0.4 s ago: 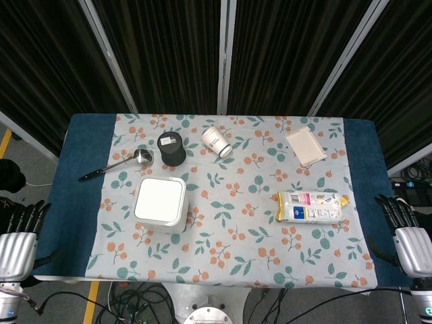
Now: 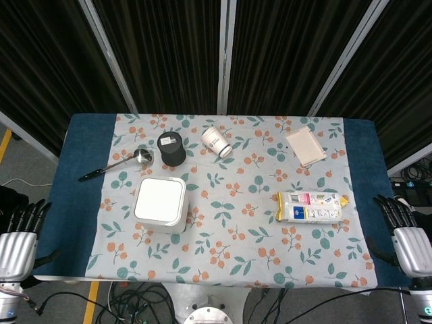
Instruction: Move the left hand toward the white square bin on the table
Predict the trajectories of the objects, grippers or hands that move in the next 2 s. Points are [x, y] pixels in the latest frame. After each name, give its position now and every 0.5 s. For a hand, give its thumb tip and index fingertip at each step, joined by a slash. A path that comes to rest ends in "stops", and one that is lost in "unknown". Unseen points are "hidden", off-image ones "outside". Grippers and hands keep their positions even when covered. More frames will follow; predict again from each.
white square bin lid: [159, 200] [159, 200] [159, 200] [160, 197] [161, 188]
left robot hand: [60, 250]/[51, 202] [109, 246]/[121, 211] [145, 243]/[170, 218] [146, 237]/[168, 211] [133, 226]/[149, 196]

